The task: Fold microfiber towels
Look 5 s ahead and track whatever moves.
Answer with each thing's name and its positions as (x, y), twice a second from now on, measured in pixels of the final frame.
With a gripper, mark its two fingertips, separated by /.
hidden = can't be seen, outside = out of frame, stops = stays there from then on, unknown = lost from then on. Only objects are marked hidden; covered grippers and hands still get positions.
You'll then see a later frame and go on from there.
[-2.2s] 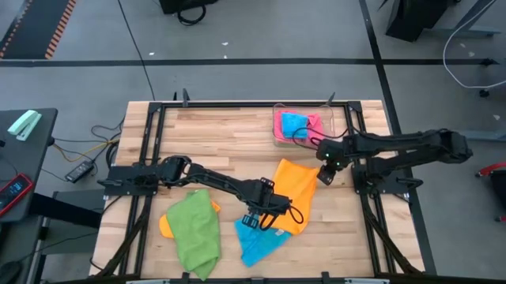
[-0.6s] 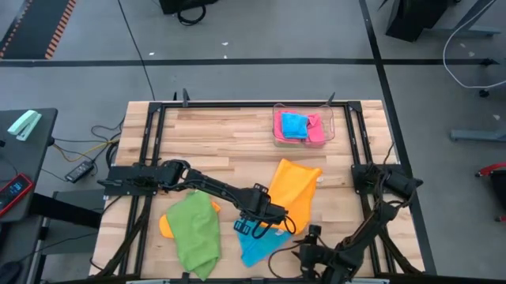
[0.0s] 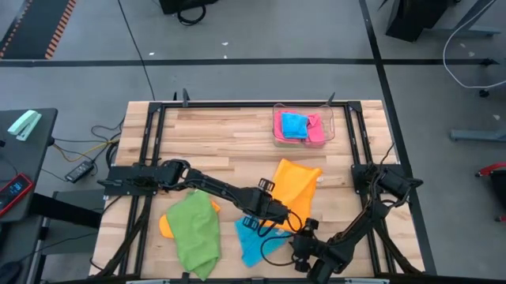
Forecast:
robot's left gripper: (263, 201)/(262, 204) (266, 210)/(265, 212) (266, 210)/(265, 212) (266, 210)/(265, 212) (266, 210)/(265, 212) (266, 210)/(265, 212) (266, 211)/(265, 213) (263, 215)/(262, 217) (259, 216)/(258, 218) stops
robot's right gripper: (291, 242)/(292, 235) (305, 232)/(308, 226) (301, 241)/(304, 234) (293, 233)/(298, 224) (297, 222)/(301, 216) (308, 217)/(308, 217) (314, 227)/(314, 227) (312, 238)/(312, 236) (306, 235)/(307, 225) (302, 231)/(301, 220) (300, 236)/(300, 233)

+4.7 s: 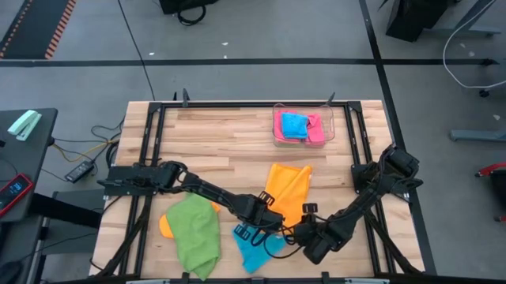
robot's left gripper: (258, 217)/(257, 218) (254, 217)/(253, 218) (250, 216)/(249, 217) (250, 216)/(249, 217) (255, 221)/(253, 222) (264, 227)/(256, 233) (267, 230)/(263, 234) (266, 232)/(266, 232) (264, 233)/(264, 233) (262, 231)/(261, 232) (261, 229)/(261, 230)
robot's right gripper: (300, 232)/(300, 223) (302, 236)/(302, 236) (303, 235)/(303, 235) (310, 243)/(309, 240) (317, 238)/(317, 230) (312, 236)/(313, 228) (310, 236)/(311, 228) (305, 241)/(306, 232) (290, 248)/(291, 238) (289, 247)/(291, 235) (294, 239)/(296, 229)

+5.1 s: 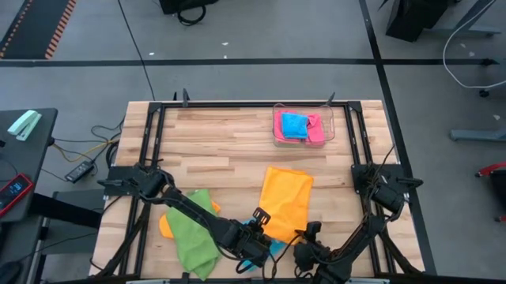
large orange towel: (285, 204) (290, 210) (295, 217) (311, 231) (324, 265) (319, 268) (318, 273) (316, 267) (315, 267) stops
robot's left gripper: (261, 229)/(261, 230) (264, 230)/(264, 230) (272, 220)/(272, 221) (278, 221)/(278, 222) (272, 252)/(271, 254) (272, 253)/(269, 259) (288, 243)/(284, 252) (291, 236)/(285, 253) (291, 236)/(286, 250) (290, 242)/(283, 256) (293, 237)/(288, 251)
robot's right gripper: (295, 238)/(297, 229) (303, 236)/(303, 236) (315, 228)/(315, 228) (337, 234)/(337, 233) (343, 274)/(342, 274) outside (331, 277)/(331, 276) (329, 275)/(328, 274) stops

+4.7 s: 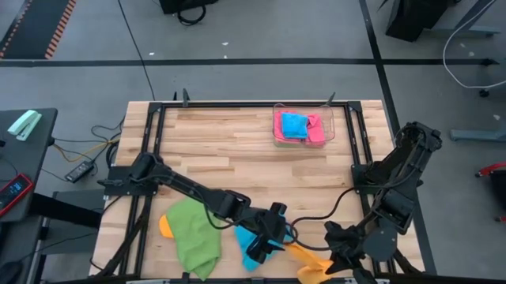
large orange towel: (312, 266) (313, 265) (312, 267) (308, 273) (302, 255) (296, 238) (290, 224) (286, 214) (268, 201) (259, 196) (257, 196)
robot's left gripper: (290, 236)/(285, 250) (292, 241)/(287, 252) (288, 245)/(288, 246) (282, 261)/(281, 263) (273, 247)/(272, 248) (270, 215)/(270, 216) (256, 196)/(256, 196) (248, 189)/(248, 189) (226, 188)/(226, 189) (213, 182)/(214, 187) (236, 191)/(237, 201)
robot's right gripper: (327, 274)/(327, 273) (327, 273)/(327, 273) (327, 272)/(327, 272) outside (321, 239)/(321, 238) (312, 209)/(312, 209) (295, 185)/(295, 185) (283, 175)/(283, 171) (291, 180)/(291, 170) (291, 193)/(291, 183) (284, 191)/(285, 181)

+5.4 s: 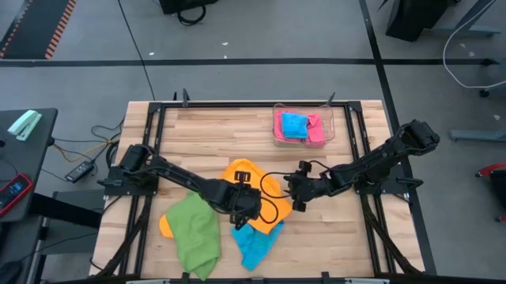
robot's left gripper: (250, 192)/(249, 199) (247, 187)/(245, 192) (255, 186)/(253, 191) (254, 186)/(253, 192) (254, 186)/(253, 192) (255, 186)/(254, 192) (264, 181)/(263, 186) (252, 170)/(252, 176) (250, 159)/(250, 165) (243, 161)/(243, 167) (245, 164)/(244, 166)
robot's right gripper: (285, 190)/(287, 180) (285, 193)/(287, 183) (288, 202)/(290, 192) (289, 205)/(290, 195) (289, 205)/(290, 194) (289, 204)/(290, 193) (289, 193)/(290, 183) (280, 180)/(280, 170) stops

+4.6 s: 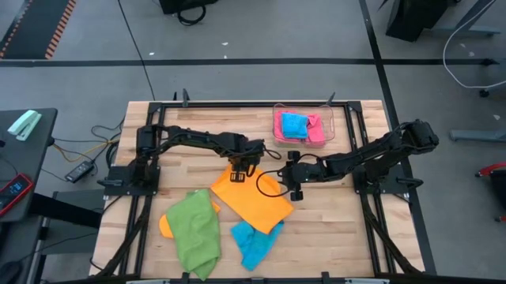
robot's left gripper: (243, 162)/(243, 167) (244, 163)/(244, 164) (236, 162)/(236, 163) (230, 153)/(230, 154) (235, 151)/(234, 160) (243, 183)/(243, 193) (251, 192)/(252, 204) (262, 199)/(262, 210) (264, 208)/(263, 218) (268, 220)/(265, 232) (266, 227)/(262, 238)

